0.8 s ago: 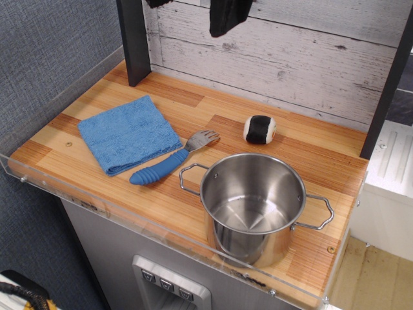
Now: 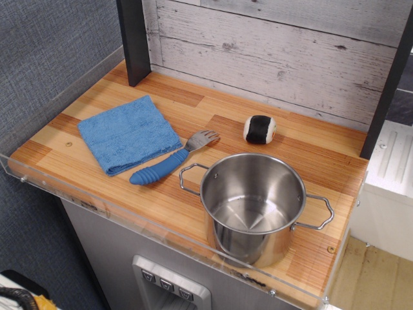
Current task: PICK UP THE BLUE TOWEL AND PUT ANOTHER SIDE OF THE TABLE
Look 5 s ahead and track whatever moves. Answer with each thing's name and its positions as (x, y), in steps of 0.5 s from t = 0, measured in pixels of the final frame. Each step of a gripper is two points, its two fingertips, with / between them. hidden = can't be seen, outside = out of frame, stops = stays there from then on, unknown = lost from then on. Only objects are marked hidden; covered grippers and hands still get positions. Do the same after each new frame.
blue towel: (129, 135) (129, 135) (129, 135) (129, 135) (129, 135) (130, 134) (140, 130) (162, 127) (211, 141) (248, 157) (260, 165)
blue-handled fork: (174, 160) (174, 160) (174, 160) (174, 160) (174, 160) (174, 160) (175, 160) (176, 161) (181, 170) (187, 177) (190, 180)
black and white toy sushi: (259, 130) (259, 130) (259, 130) (259, 130) (259, 130) (259, 130) (259, 130) (259, 130) (280, 132) (310, 141) (328, 148)
steel pot: (252, 209) (252, 209) (252, 209) (252, 209) (252, 209) (252, 209) (252, 209) (252, 209) (255, 210) (272, 216) (287, 220)
black robot gripper: outside (57, 10)/(107, 22) (49, 52)/(96, 63) (69, 89)/(111, 99) (91, 118)/(130, 128) (105, 141)/(143, 152) (117, 138)/(152, 150) (140, 133)/(174, 147) (188, 146)/(226, 160) (224, 160)/(263, 175) (233, 164)/(272, 180)

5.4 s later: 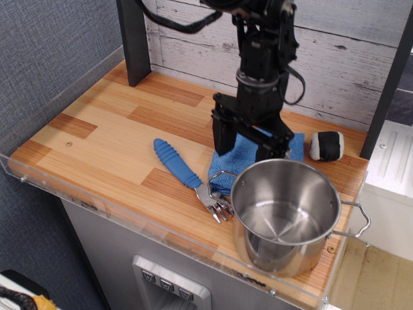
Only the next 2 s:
black robot gripper: (222, 154)/(262, 173) (214, 108)/(255, 128) (201, 24)/(249, 37) (186, 11)/(236, 23) (181, 11)/(231, 23)

